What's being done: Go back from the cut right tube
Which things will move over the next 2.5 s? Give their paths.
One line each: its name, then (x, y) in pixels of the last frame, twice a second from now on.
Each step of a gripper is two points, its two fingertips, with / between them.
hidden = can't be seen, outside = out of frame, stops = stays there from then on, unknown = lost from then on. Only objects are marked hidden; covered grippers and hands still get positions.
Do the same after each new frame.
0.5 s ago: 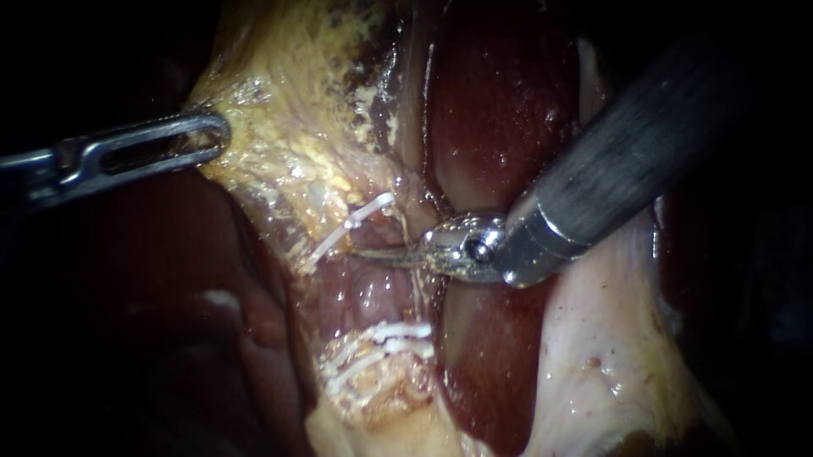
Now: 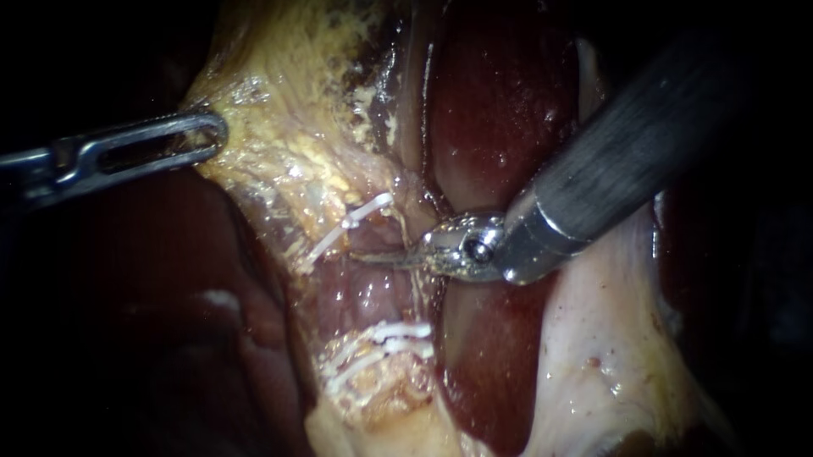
yellowish gallbladder tissue: (316, 117) (315, 117) (314, 117) (314, 117) (334, 124) (366, 132)
left gripper: (227, 126)/(224, 140) (225, 126)/(221, 140) (224, 126)/(220, 140) (224, 126)/(220, 140) (266, 140)/(262, 154) (328, 145)/(324, 160)
right gripper: (353, 254)/(349, 258) (363, 245)/(347, 275) (415, 246)/(413, 298) (476, 221)/(483, 288) (484, 212)/(489, 281) (484, 212)/(488, 281)

